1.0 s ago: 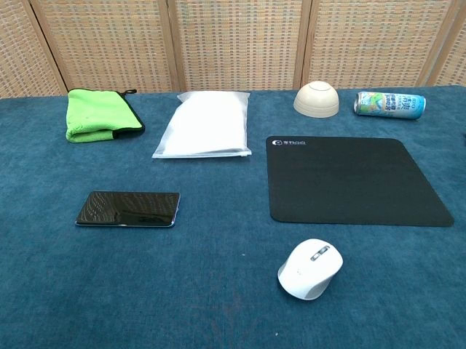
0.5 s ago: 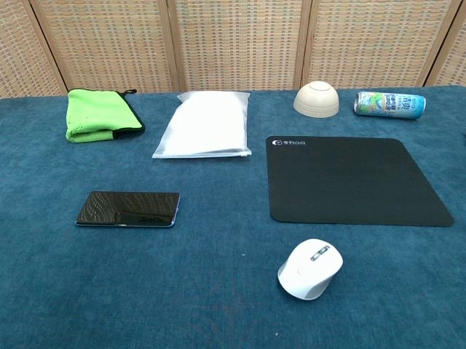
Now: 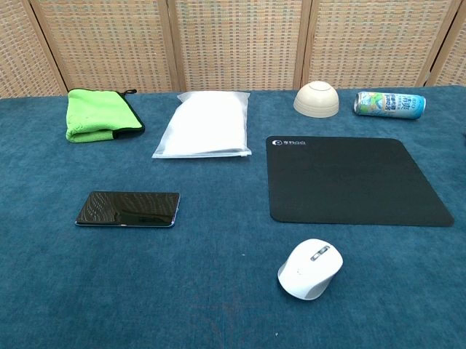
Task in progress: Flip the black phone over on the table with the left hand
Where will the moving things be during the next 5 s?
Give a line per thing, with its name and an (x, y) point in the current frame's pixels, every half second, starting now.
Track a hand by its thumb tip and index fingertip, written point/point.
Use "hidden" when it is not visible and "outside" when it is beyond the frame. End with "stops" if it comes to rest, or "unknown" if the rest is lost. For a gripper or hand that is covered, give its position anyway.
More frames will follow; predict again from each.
left robot hand: outside (14, 190)/(48, 125) (81, 206)/(109, 153) (123, 217)/(147, 171) (140, 221)/(162, 177) (150, 225)/(172, 181) (155, 228)/(175, 185) (157, 231)/(176, 190) (158, 232)/(175, 193) (157, 230)/(175, 192) (156, 223)/(173, 185)

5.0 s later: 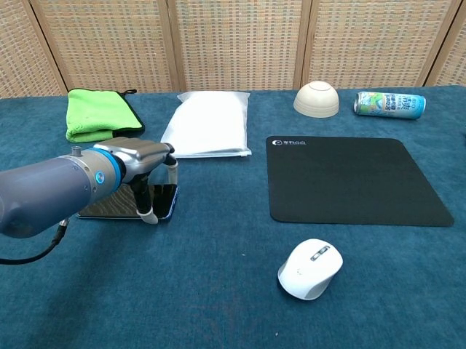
phone with black screen and blue back: (129, 201) (127, 189) (127, 178) (118, 170) (112, 165) (110, 158) (95, 156) (80, 150) (52, 171) (48, 206) (48, 206)
left robot hand: (156, 222)/(173, 185) (152, 205)/(169, 166) (147, 187)/(161, 148) (136, 173)/(146, 133) (127, 163)/(133, 124) (119, 153)/(123, 114) (98, 149)/(102, 110) (65, 145)/(66, 111) (17, 151)/(9, 138) outside outside

